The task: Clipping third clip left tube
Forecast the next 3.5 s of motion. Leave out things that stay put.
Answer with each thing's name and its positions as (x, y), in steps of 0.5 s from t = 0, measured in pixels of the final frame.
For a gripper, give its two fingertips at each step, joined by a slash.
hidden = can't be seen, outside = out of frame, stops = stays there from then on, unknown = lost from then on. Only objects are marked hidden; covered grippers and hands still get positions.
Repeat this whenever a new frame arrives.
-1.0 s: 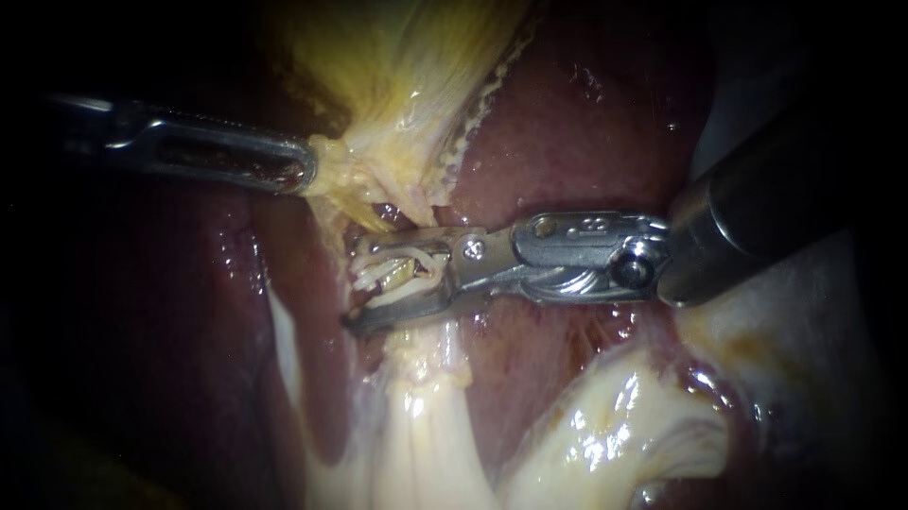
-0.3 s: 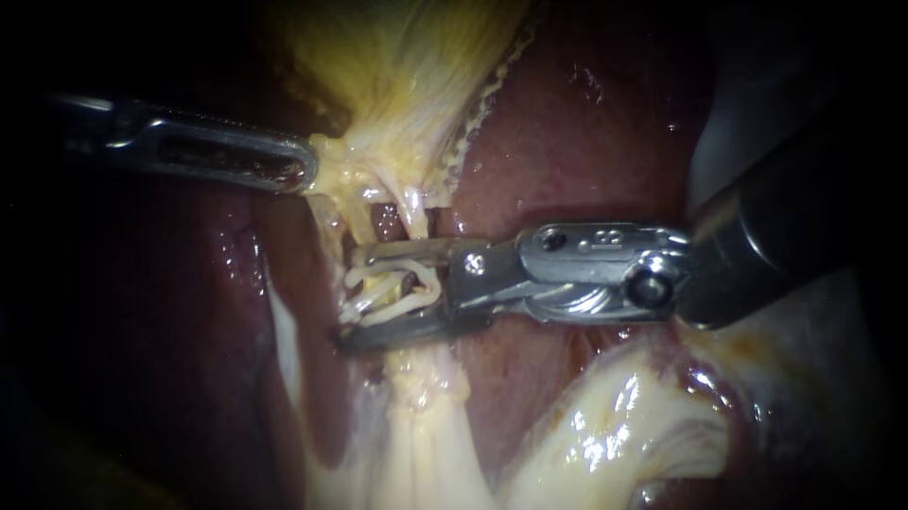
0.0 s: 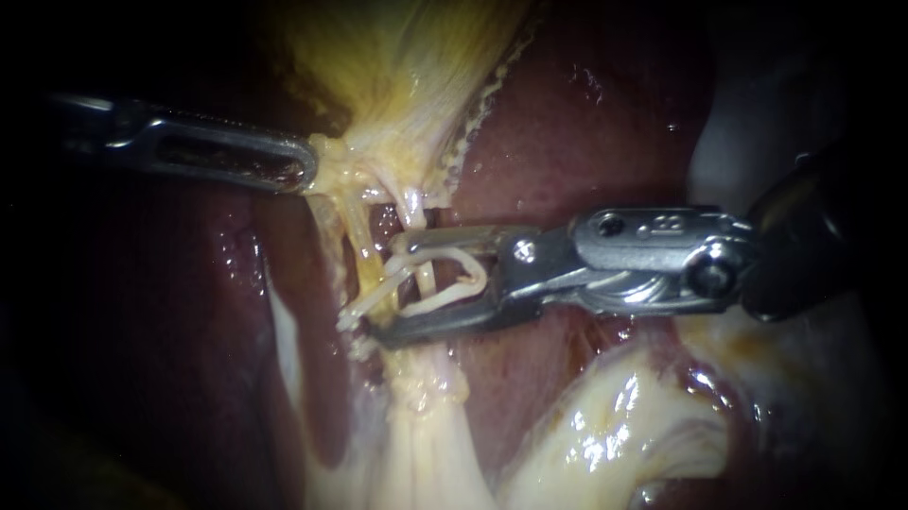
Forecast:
white plastic surgical clip: (437, 282) (447, 265) (436, 261) (409, 260) (371, 256) (353, 234) (342, 219) (339, 214)
right gripper: (392, 245)/(369, 333) (403, 225)/(387, 315) (394, 228)/(380, 310) (368, 226)/(353, 302) (325, 225)/(314, 294) (302, 207)/(295, 267) (291, 204)/(283, 243) (284, 210)/(278, 229)

